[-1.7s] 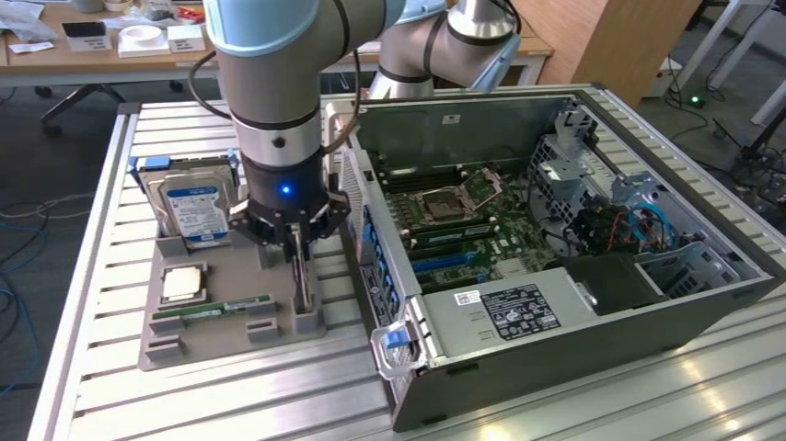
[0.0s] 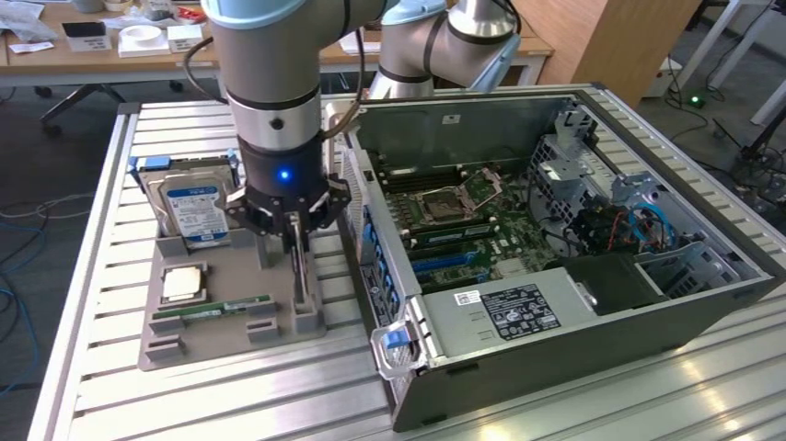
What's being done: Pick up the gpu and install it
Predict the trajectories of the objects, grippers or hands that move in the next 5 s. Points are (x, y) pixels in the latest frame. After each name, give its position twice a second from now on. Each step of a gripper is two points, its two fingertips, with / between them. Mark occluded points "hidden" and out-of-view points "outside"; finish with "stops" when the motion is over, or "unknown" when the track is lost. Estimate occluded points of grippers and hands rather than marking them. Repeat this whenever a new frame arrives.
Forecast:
graphics card: (298, 251) (298, 247) (297, 244) (297, 240) (297, 236) (296, 230) (295, 226) (295, 221) (294, 217) (294, 213) (293, 209)
black two-finger gripper: (287, 252)/(306, 250) (287, 249)/(306, 246) (286, 245)/(306, 243) (286, 242)/(305, 239) (286, 238)/(305, 236) (285, 234)/(305, 232) (284, 229)/(304, 227) (284, 225)/(303, 223) (283, 221)/(303, 219) (283, 217)/(303, 215) (282, 214)/(303, 211)

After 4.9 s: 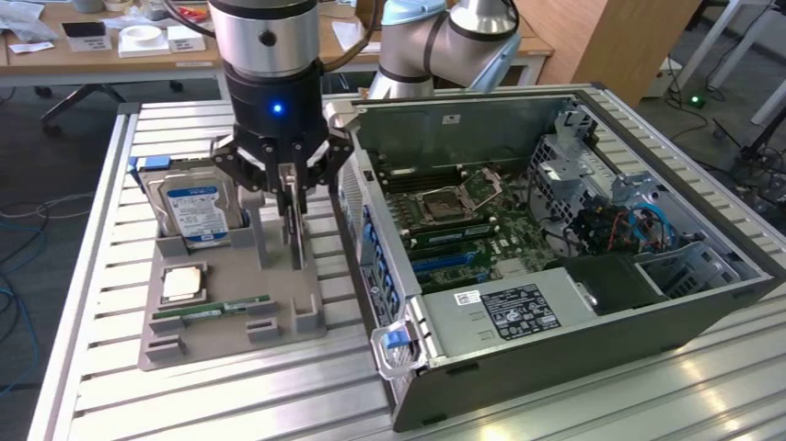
graphics card: (293, 209) (293, 205) (293, 202) (293, 198) (292, 193) (292, 189) (292, 184) (291, 179) (291, 175) (291, 170) (290, 166)
black two-finger gripper: (282, 214)/(303, 212) (282, 210)/(303, 208) (282, 206)/(303, 204) (281, 202)/(302, 200) (281, 198)/(302, 196) (281, 194)/(302, 191) (280, 189)/(302, 187) (280, 185)/(301, 183) (279, 181)/(301, 178) (278, 176)/(301, 174) (278, 172)/(301, 170)

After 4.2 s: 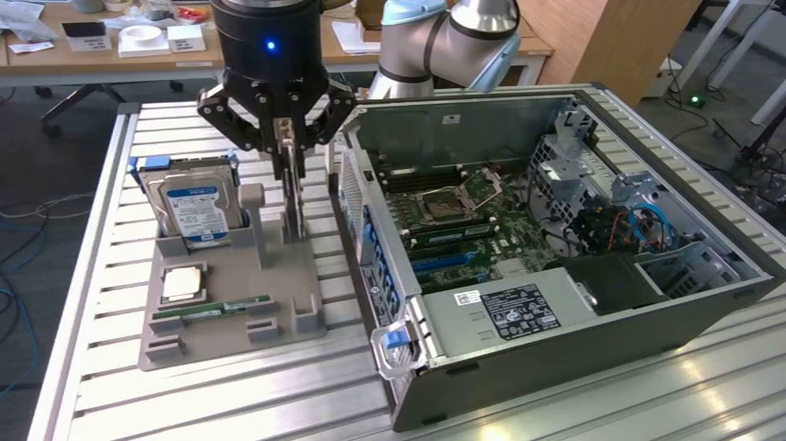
graphics card: (291, 173) (290, 169) (290, 164) (289, 160) (289, 155) (289, 150) (289, 146) stops
black two-finger gripper: (279, 179)/(301, 176) (278, 175)/(301, 172) (277, 171)/(301, 168) (277, 166)/(300, 164) (276, 162)/(300, 159) (275, 157)/(300, 155) (275, 152)/(300, 149) stops

